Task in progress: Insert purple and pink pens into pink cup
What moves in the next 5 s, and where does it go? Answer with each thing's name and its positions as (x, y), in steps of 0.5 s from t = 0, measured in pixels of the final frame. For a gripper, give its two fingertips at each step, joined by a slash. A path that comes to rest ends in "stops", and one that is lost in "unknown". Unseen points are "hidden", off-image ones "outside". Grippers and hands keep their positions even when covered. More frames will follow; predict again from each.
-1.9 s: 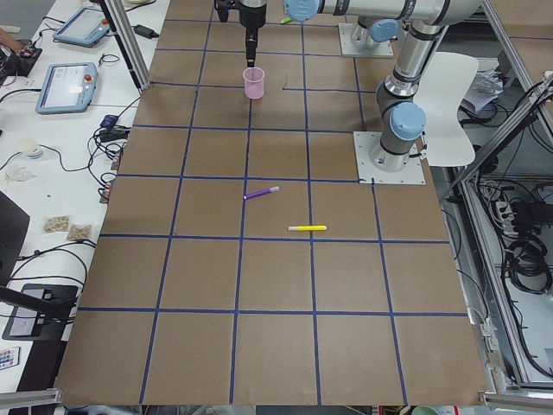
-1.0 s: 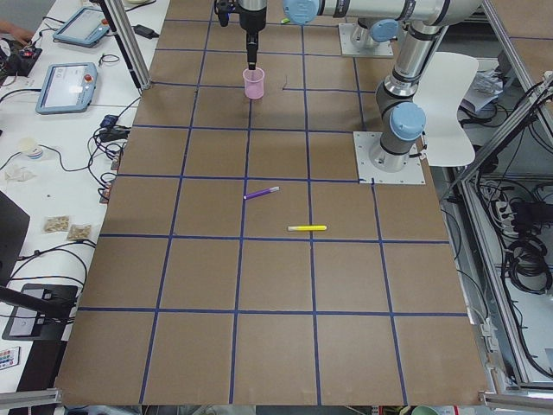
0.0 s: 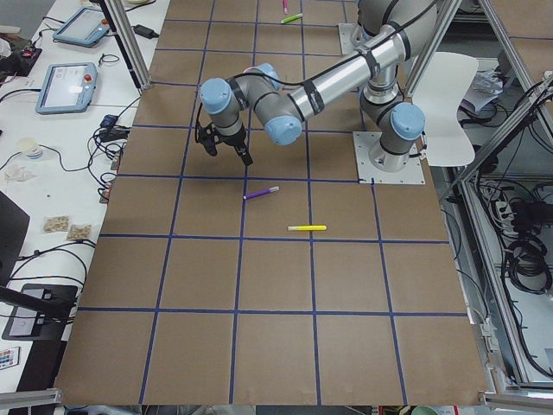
purple pen: (261, 193) (261, 193) (261, 193) (261, 193) (261, 192) (260, 192) (254, 175) (256, 153) (263, 128) (271, 103) (268, 86)
left gripper: (247, 166)/(251, 162) (242, 201)/(246, 196) (244, 205)/(247, 198) (246, 204)/(248, 197) (246, 203)/(248, 196) (245, 201)/(247, 195) (238, 183)/(240, 177) (240, 159)/(242, 154) (248, 133)/(249, 128) (256, 106)/(256, 102) (254, 86)/(254, 82)

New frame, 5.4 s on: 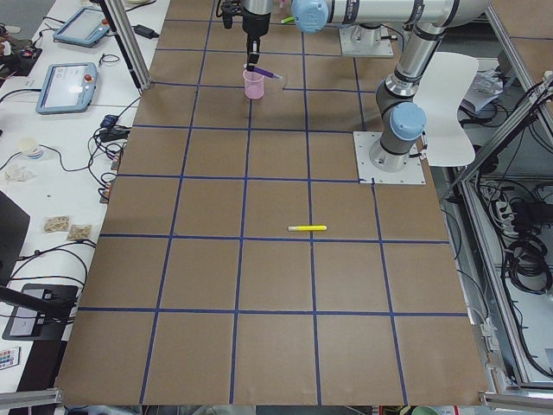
purple pen: (264, 73) (261, 74) (258, 75) (257, 77) (258, 78) (257, 78) (257, 77) (257, 77) (246, 71) (232, 64) (230, 61)
pink pen: hidden hidden hidden hidden hidden (256, 52) (256, 65) (255, 77) stops
left gripper: (250, 70)/(251, 66) (247, 71)/(248, 67) (244, 72)/(246, 68) (243, 74)/(245, 70) (243, 76)/(245, 71) (243, 75)/(245, 71) (243, 75)/(245, 71) (243, 75)/(245, 71) (231, 70)/(233, 66) (218, 63)/(219, 59) (217, 59)/(219, 55)

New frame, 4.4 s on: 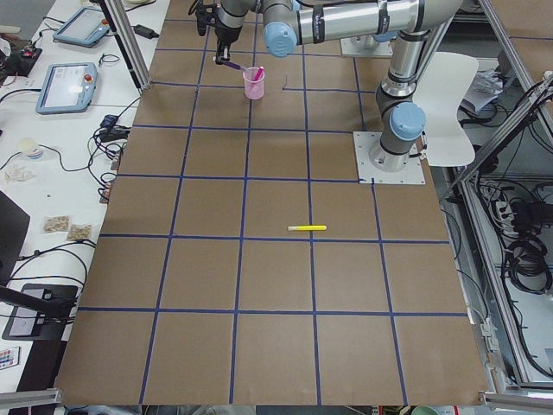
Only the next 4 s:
purple pen: (232, 65) (230, 62) (229, 59) (236, 64) (242, 68) (245, 72) (248, 76) (252, 80) (252, 81)
left gripper: (218, 64)/(219, 60) (217, 59)/(219, 55) (217, 55)/(220, 51) (225, 59)/(227, 56) (230, 64)/(233, 60) (234, 69)/(237, 64) (237, 73)/(241, 67) (231, 70)/(234, 64) (236, 76)/(237, 70)

